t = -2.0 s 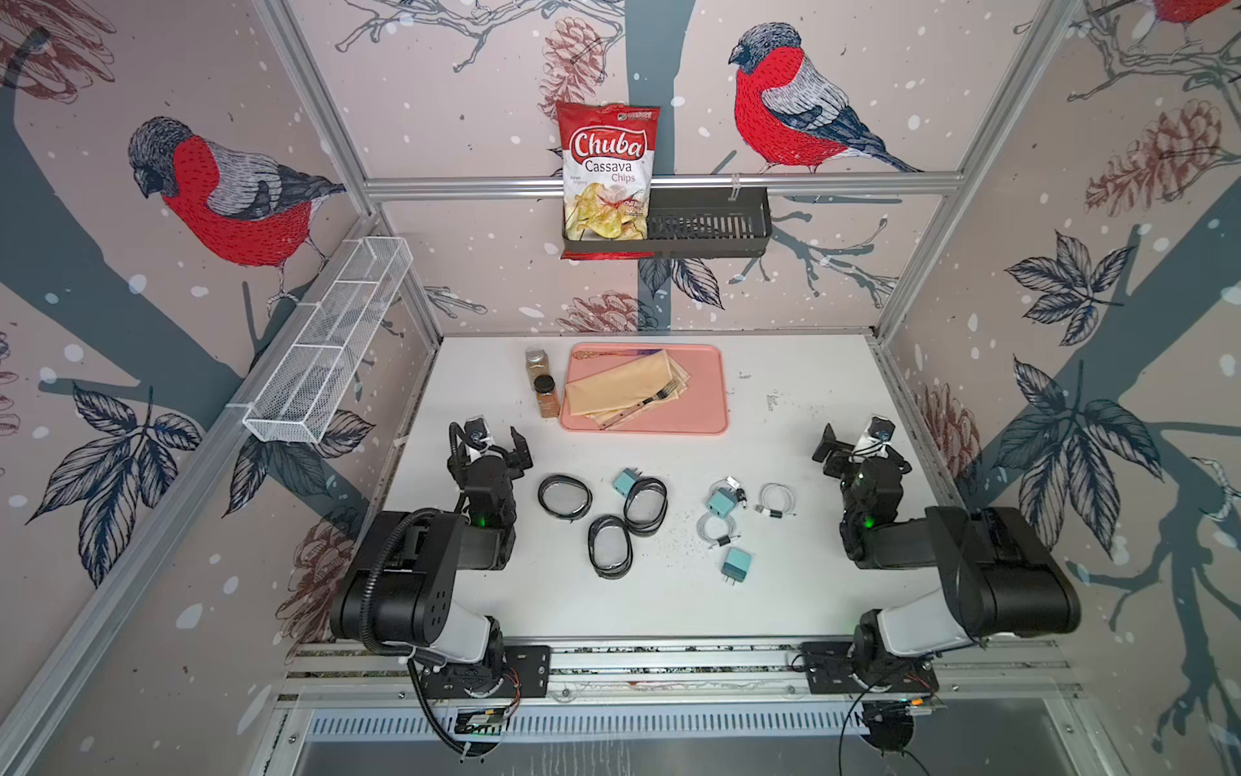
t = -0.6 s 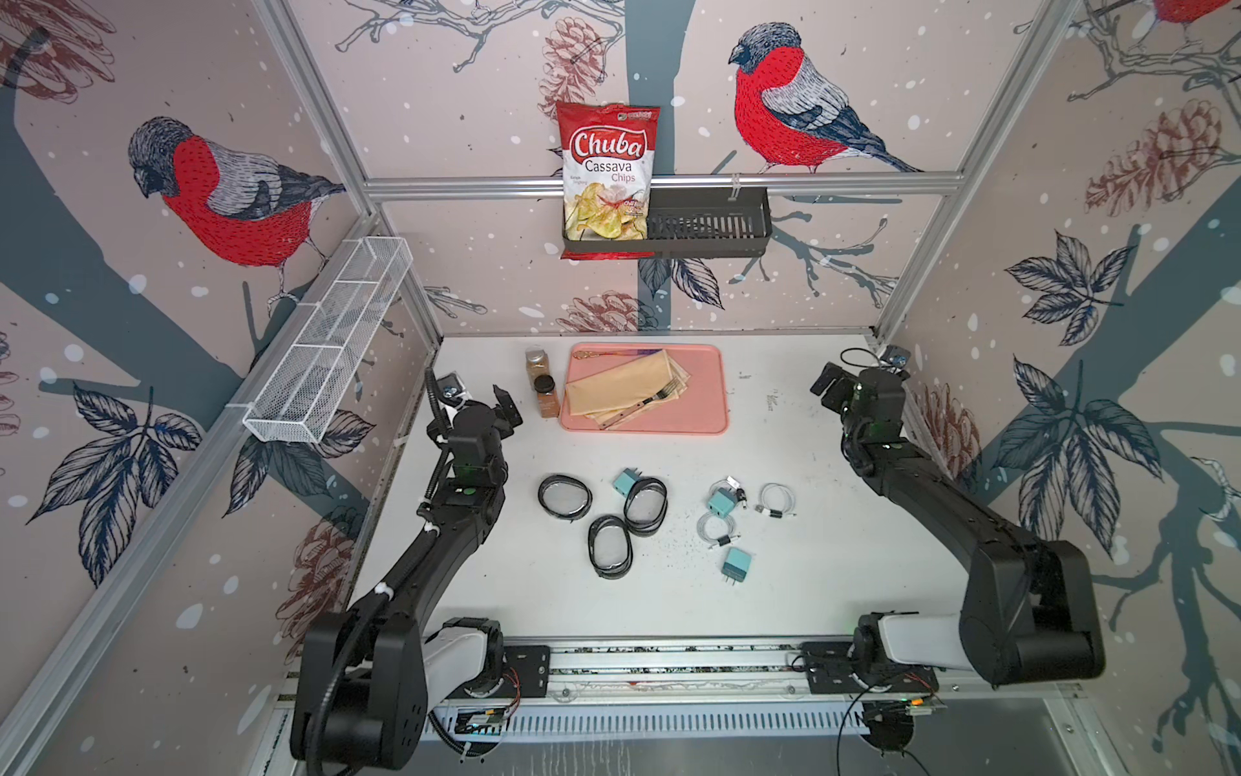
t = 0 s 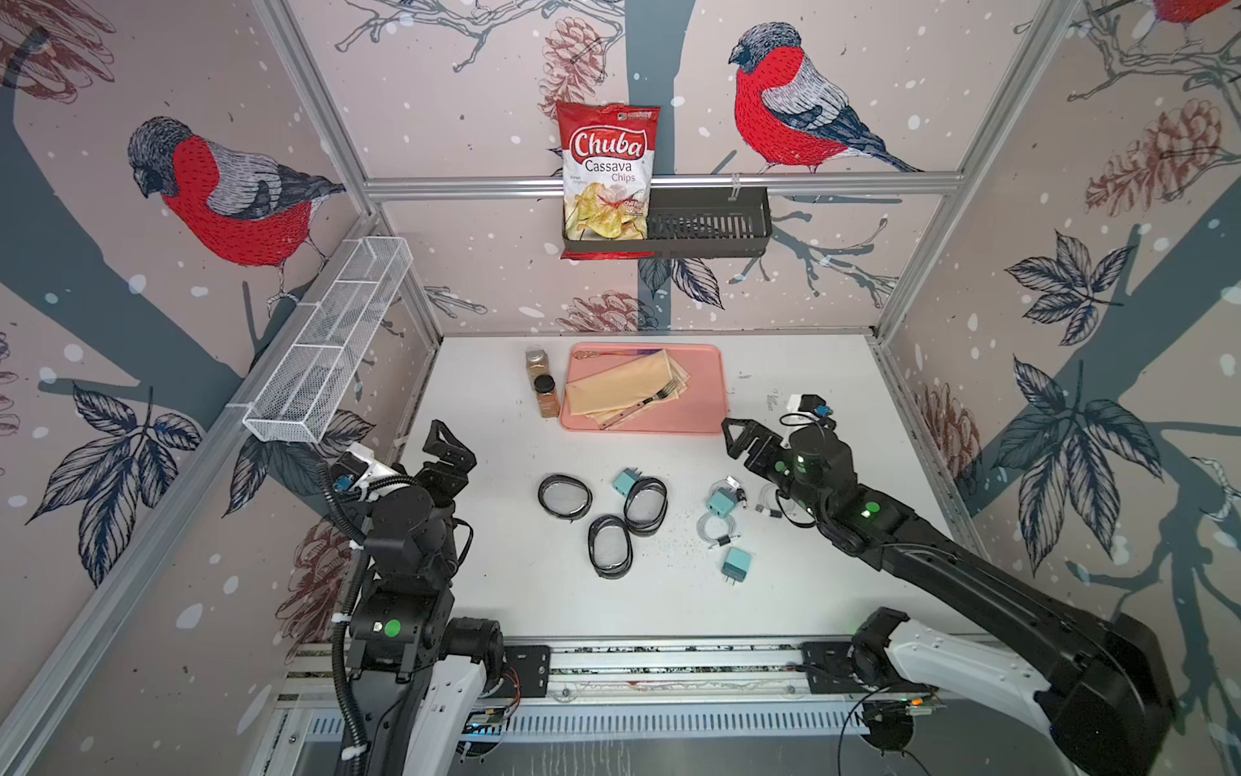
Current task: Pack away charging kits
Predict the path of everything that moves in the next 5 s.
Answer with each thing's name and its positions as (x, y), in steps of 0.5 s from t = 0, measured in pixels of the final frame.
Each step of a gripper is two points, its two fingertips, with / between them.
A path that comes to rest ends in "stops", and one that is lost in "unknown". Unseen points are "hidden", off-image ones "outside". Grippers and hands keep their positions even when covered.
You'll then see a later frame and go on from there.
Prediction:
clear oval pouch with black rim: (646, 506) (646, 506) (646, 506) (646, 506) (646, 506) (646, 506) (646, 506) hidden (677, 444) (668, 452) (663, 459)
robot's left gripper: (399, 463)/(439, 422) (510, 480)/(542, 463) (588, 496)/(622, 492) (637, 492)/(668, 497) (649, 493)/(674, 500) (643, 497)/(663, 503) (646, 496)/(661, 501) (647, 484)/(650, 485) (636, 455)/(639, 456) stops
robot's right gripper: (723, 423)/(757, 441) (729, 437)/(754, 456) (737, 437)/(768, 456) (797, 455)/(826, 482) (802, 458)/(832, 484) (800, 460)/(830, 484) (798, 461)/(828, 485) (776, 467)/(803, 484) (781, 475)/(803, 489) (783, 492)/(802, 505) (779, 493)/(787, 498)

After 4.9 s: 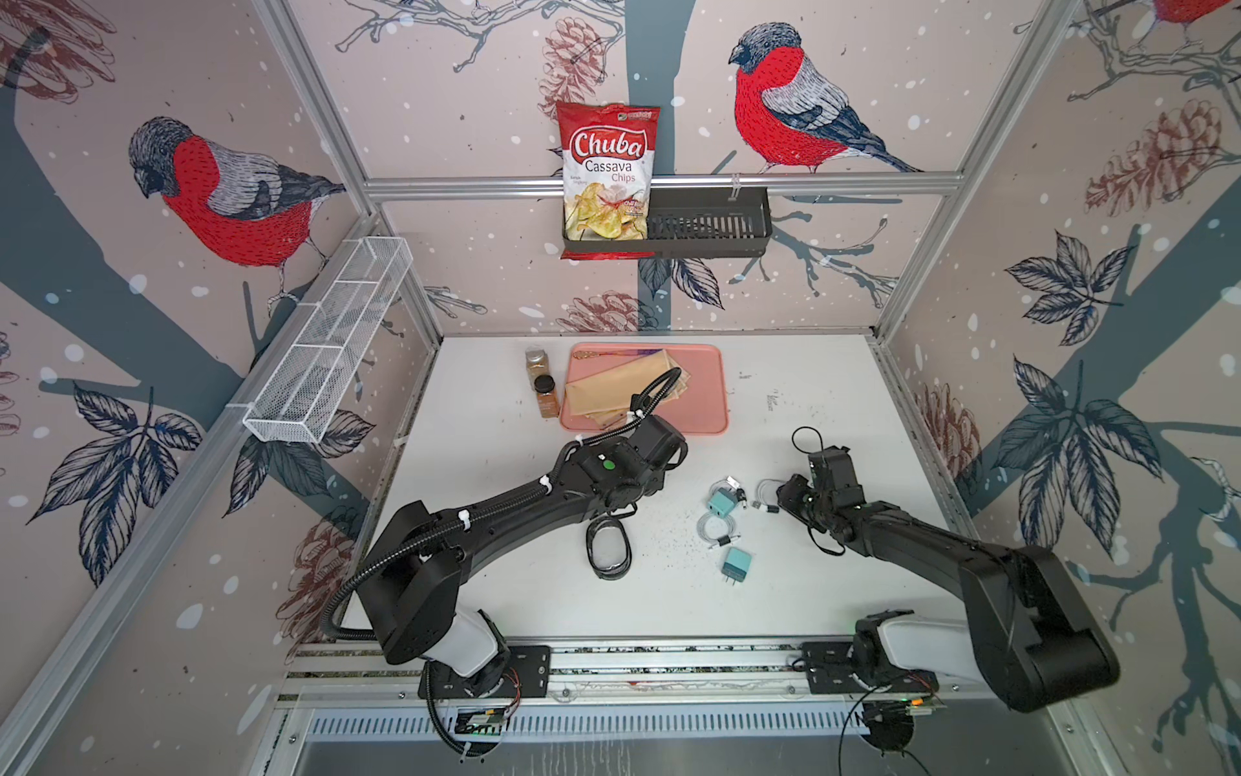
clear oval pouch with black rim: (663, 454) (661, 477) (663, 481) (662, 483) (664, 483) (665, 483) (665, 485) (667, 487) (672, 490) (669, 488) (662, 487)
coiled white cable: (770, 497) (766, 491) (713, 473) hidden hidden hidden hidden hidden (677, 491) (671, 490) (664, 489)
robot's left gripper: (638, 454)/(642, 454) (651, 464)/(653, 465) (656, 468)/(659, 468) (657, 465)/(660, 466) (671, 470)/(673, 471) (677, 474)/(680, 474) (682, 477)/(685, 478) (679, 481)/(682, 481) (682, 477)/(684, 478) (668, 472)/(670, 472) (656, 471)/(658, 471)
robot's right gripper: (778, 491)/(790, 500) (782, 494)/(783, 495) (740, 465)/(741, 465) (690, 472)/(691, 472) (684, 475)/(685, 475) (682, 473)/(683, 474) (685, 477)/(686, 477) (676, 476)/(677, 477) (684, 469)/(700, 476) (717, 461)/(747, 476) (709, 485)/(740, 497)

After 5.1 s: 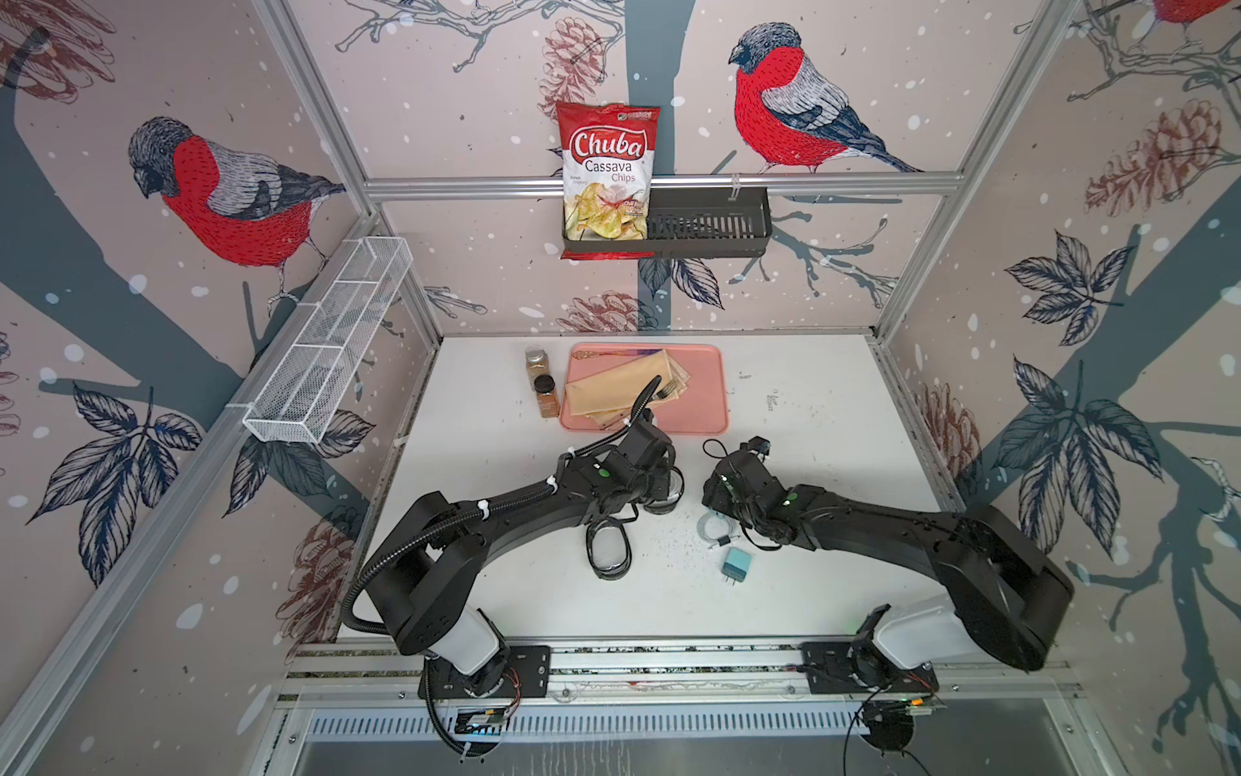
robot's right gripper: (706, 485)/(736, 497) (698, 492)/(725, 501) (695, 488)/(714, 494) (699, 481)/(717, 486) (671, 474)/(687, 478) (660, 477)/(675, 482) (660, 481)/(674, 488) (657, 480)/(681, 490) (683, 480)/(697, 485) (672, 491)/(674, 491) (677, 487)/(683, 489)

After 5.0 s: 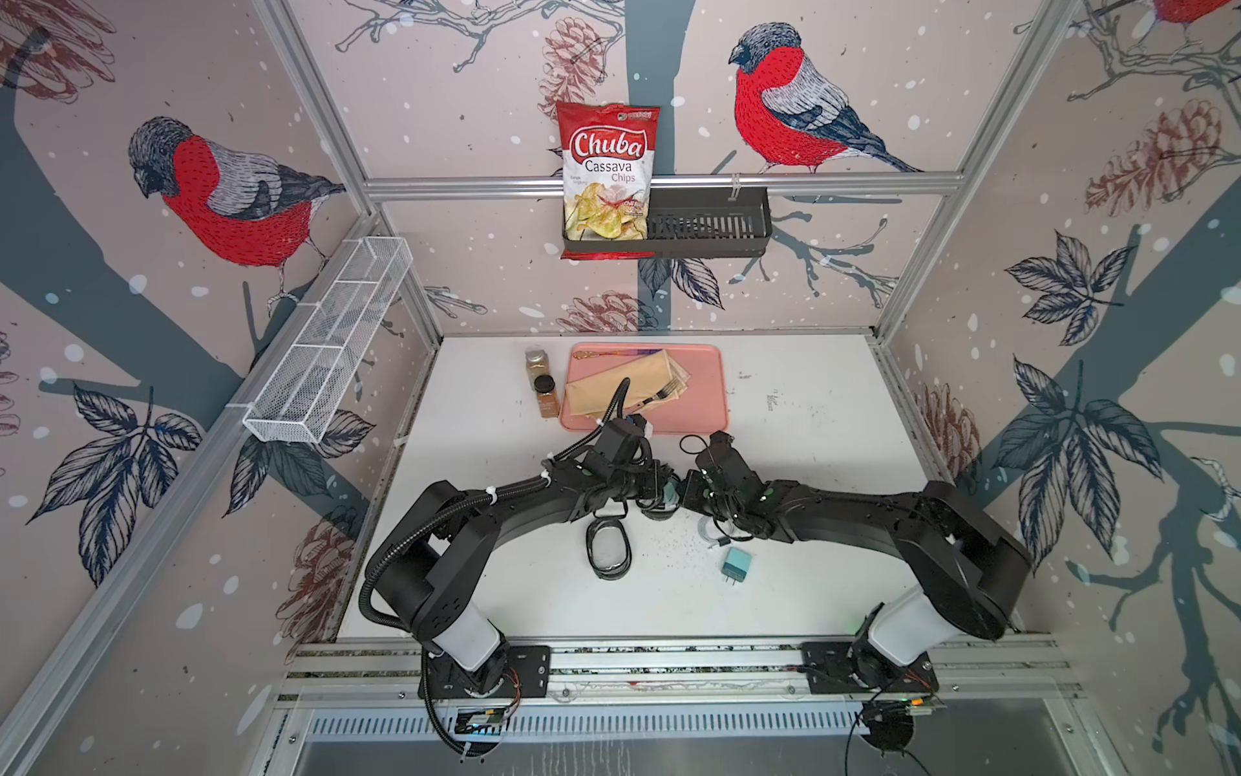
robot's left gripper: (661, 480)/(668, 480) (630, 468)/(654, 468) (593, 465)/(626, 461) (616, 465)/(646, 461) (621, 472)/(650, 468) (631, 480)/(656, 476) (633, 483)/(657, 479) (627, 477)/(653, 473) (627, 479)/(652, 474) (630, 485)/(656, 480) (636, 495)/(663, 486)

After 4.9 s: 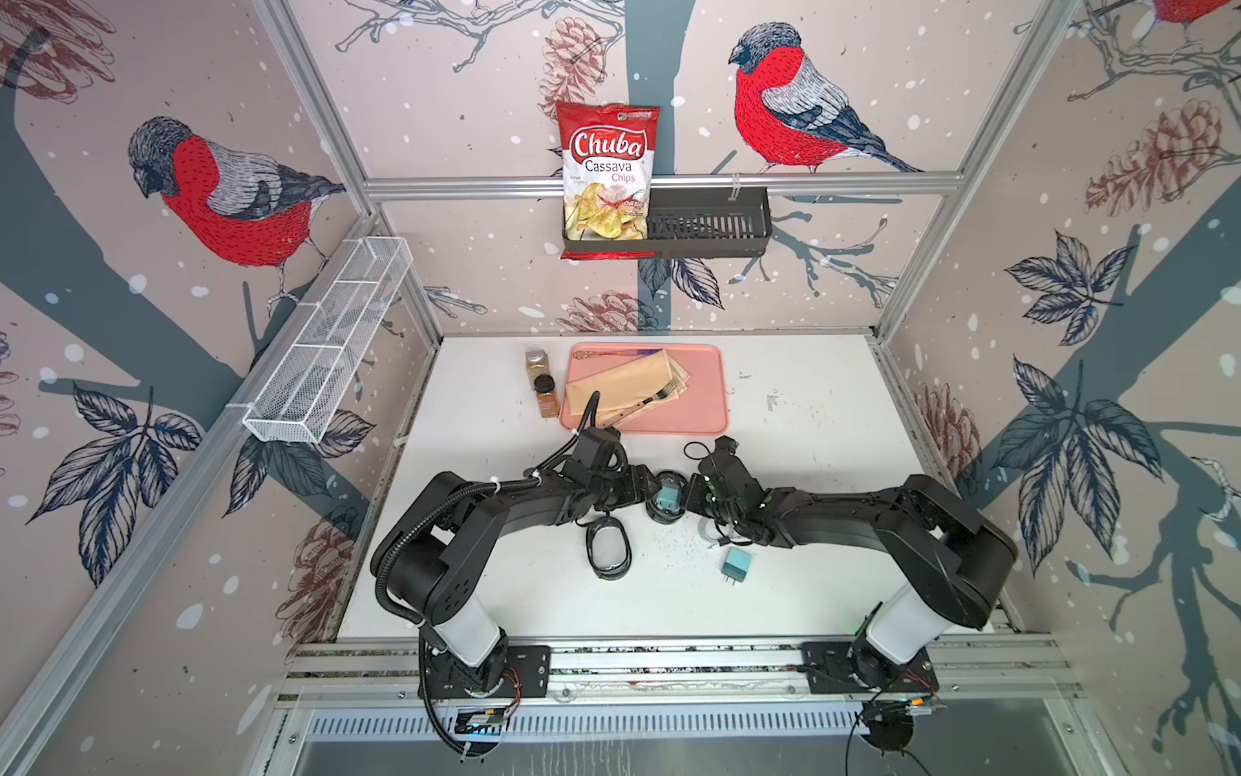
clear oval pouch with black rim: (667, 497) (665, 497) (665, 497) (665, 497) (666, 498) (667, 499) (669, 500) (661, 474) (620, 427) (620, 439) (618, 443)
coiled white cable: (667, 495) (665, 497) (665, 497) (665, 497) (666, 498) (667, 499) (669, 500) (661, 474) (620, 425) (620, 436) (618, 440)
teal charger cube: (667, 499) (667, 501) (667, 502) (668, 502) (669, 504) (669, 506) (671, 508) (662, 482) (620, 438) (620, 450) (616, 453)
robot's left gripper: (634, 493)/(661, 485) (650, 492)/(674, 484) (657, 493)/(678, 485) (661, 496)/(681, 488) (664, 496)/(677, 490) (665, 501)/(679, 495) (671, 502)/(679, 497) (665, 482)/(674, 479) (619, 422)/(630, 421) (621, 427)/(631, 433) (616, 433)/(627, 441)
robot's right gripper: (683, 491)/(684, 491) (679, 492)/(680, 492) (681, 492)/(682, 493) (681, 492)/(682, 493) (681, 493)/(682, 494) (679, 495)/(680, 496) (679, 495)/(681, 495) (675, 486)/(696, 491) (676, 472)/(702, 465) (623, 523)/(641, 500) (593, 501)/(611, 482)

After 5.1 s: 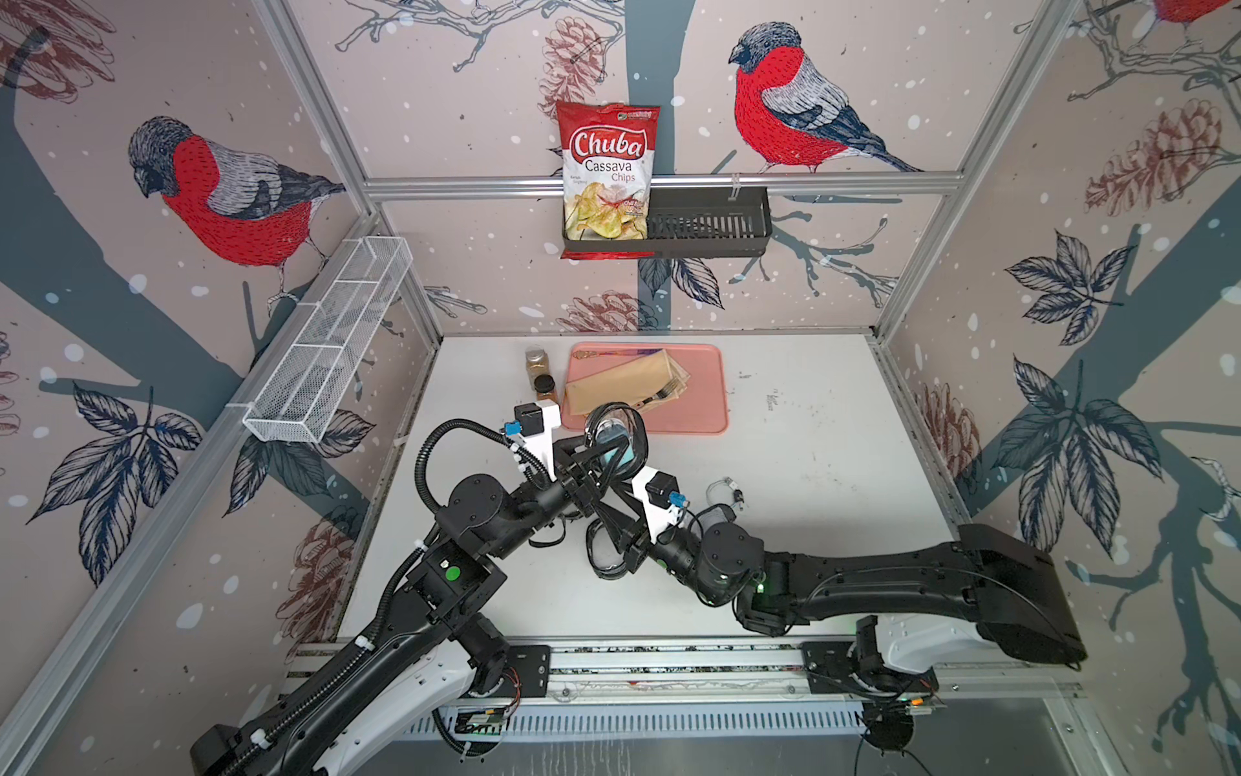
clear oval pouch with black rim: (617, 442) (615, 438) (613, 440) (611, 448) (611, 463) (622, 470) (632, 471) (639, 473) (645, 456) (644, 447) (642, 438)
coiled white cable: (617, 440) (615, 436) (611, 438) (609, 444) (609, 457) (620, 464) (630, 465) (637, 467) (645, 450) (644, 442) (642, 435)
teal charger cube: (615, 452) (613, 448) (609, 448) (608, 458) (610, 472) (620, 479) (630, 481) (639, 481) (645, 465) (644, 456) (642, 446)
robot's left gripper: (615, 432)/(626, 439) (615, 429)/(626, 436) (610, 431)/(621, 437) (603, 437)/(613, 443) (609, 454)/(618, 460) (625, 462)/(633, 469) (635, 463)/(643, 470) (616, 453)/(641, 472) (602, 446)/(619, 481) (612, 437)/(630, 471) (637, 431)/(662, 462)
robot's right gripper: (591, 501)/(608, 483) (595, 483)/(604, 473) (600, 480)/(602, 478) (616, 474)/(617, 474) (629, 470)/(630, 469) (650, 460)/(651, 459) (657, 456)/(658, 455) (662, 457)/(663, 456) (664, 440)/(664, 440) (657, 429)/(658, 428) (653, 431)/(654, 430)

